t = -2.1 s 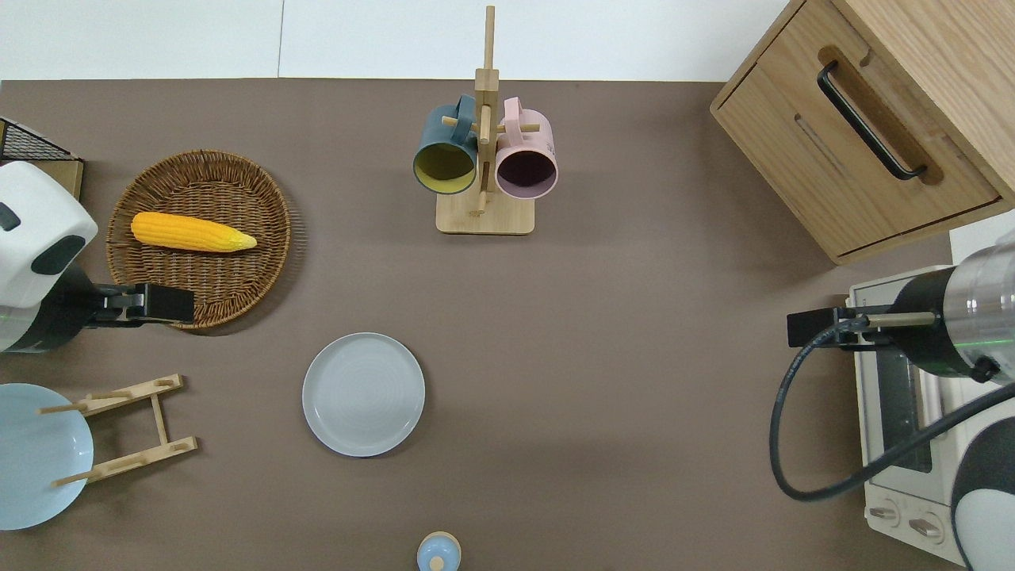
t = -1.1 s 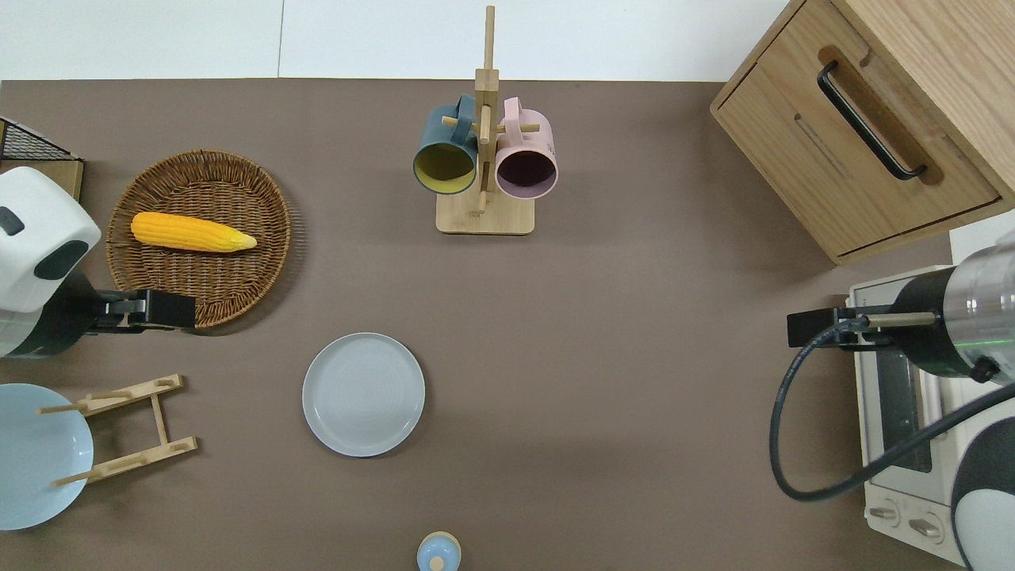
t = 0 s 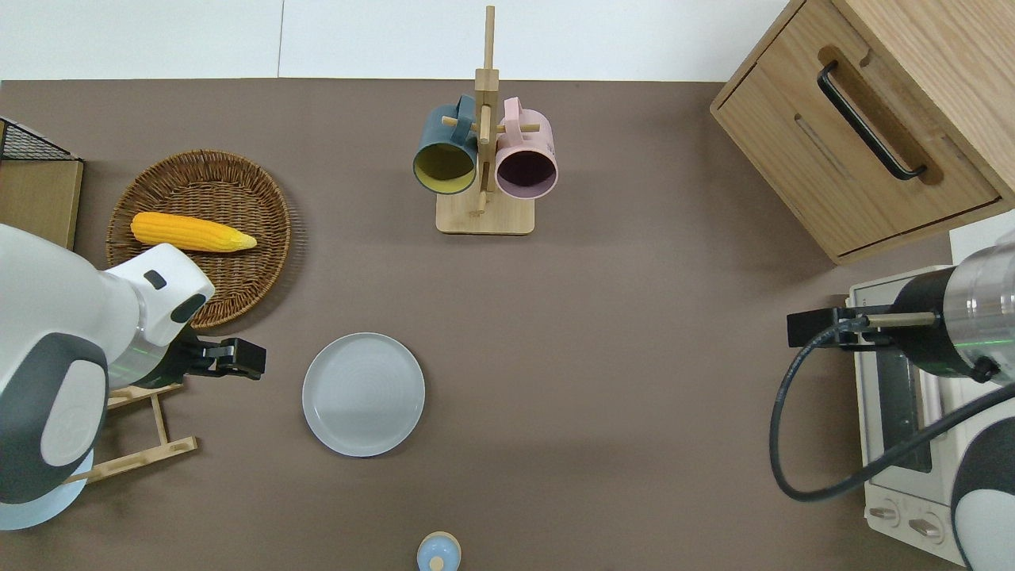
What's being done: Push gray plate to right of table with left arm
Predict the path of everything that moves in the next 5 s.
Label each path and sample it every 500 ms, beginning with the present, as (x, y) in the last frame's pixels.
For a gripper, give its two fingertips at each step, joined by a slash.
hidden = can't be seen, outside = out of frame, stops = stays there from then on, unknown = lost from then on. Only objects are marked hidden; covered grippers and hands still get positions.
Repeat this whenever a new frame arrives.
gray plate: (363, 395) (363, 395) (363, 395) (363, 395) (363, 395) (363, 395) (380, 401) (406, 411) (431, 420) (476, 424) (504, 424)
left gripper: (265, 351)/(262, 376) (294, 367)/(291, 391) (306, 377)/(303, 400) (322, 392)/(319, 413) (321, 396)/(319, 420) (320, 397)/(319, 420) (340, 400)/(339, 422) (370, 404)/(370, 424) (400, 409)/(401, 427) (447, 419)/(450, 436) (474, 424)/(479, 439)

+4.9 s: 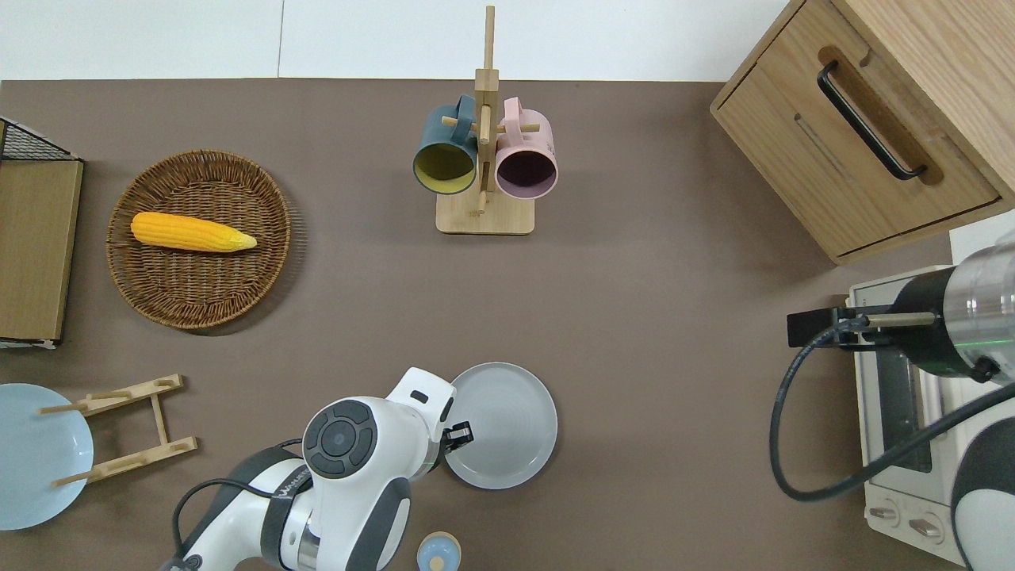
gray plate: (498, 425) (519, 422) (538, 417) (567, 409) (586, 408) (592, 408) (599, 408) stops
left gripper: (468, 424)/(473, 439) (490, 424)/(495, 439) (507, 420)/(514, 438) (538, 414)/(543, 430) (558, 412)/(564, 428) (565, 412)/(570, 428) (572, 412)/(578, 428) (575, 399)/(581, 415) (567, 383)/(575, 399) (545, 370)/(552, 387) (463, 331)/(468, 353)

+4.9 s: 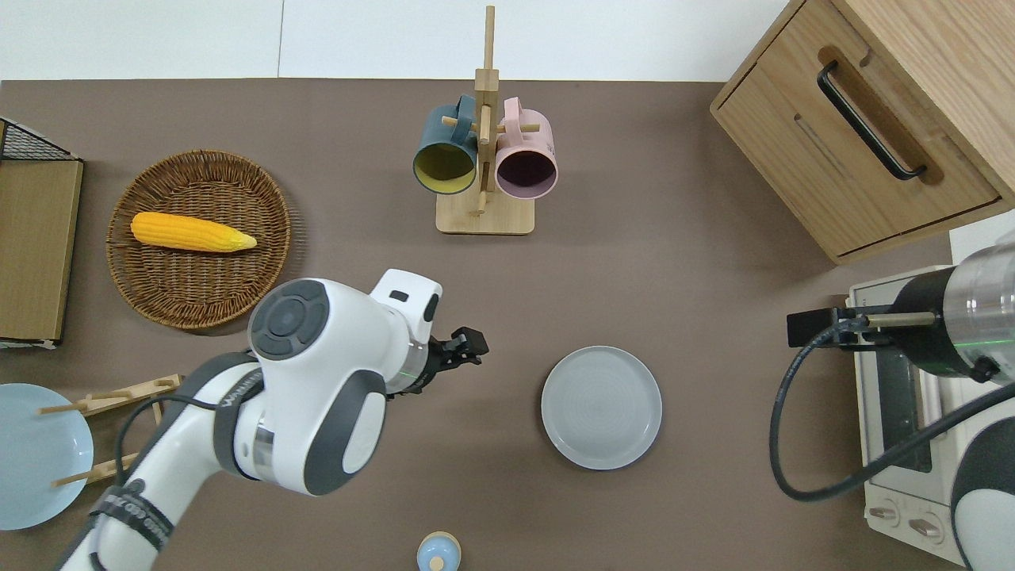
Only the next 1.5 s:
left gripper: (481, 333)/(485, 354) (352, 320)/(351, 345) (258, 309)/(255, 336) (232, 305)/(228, 332)

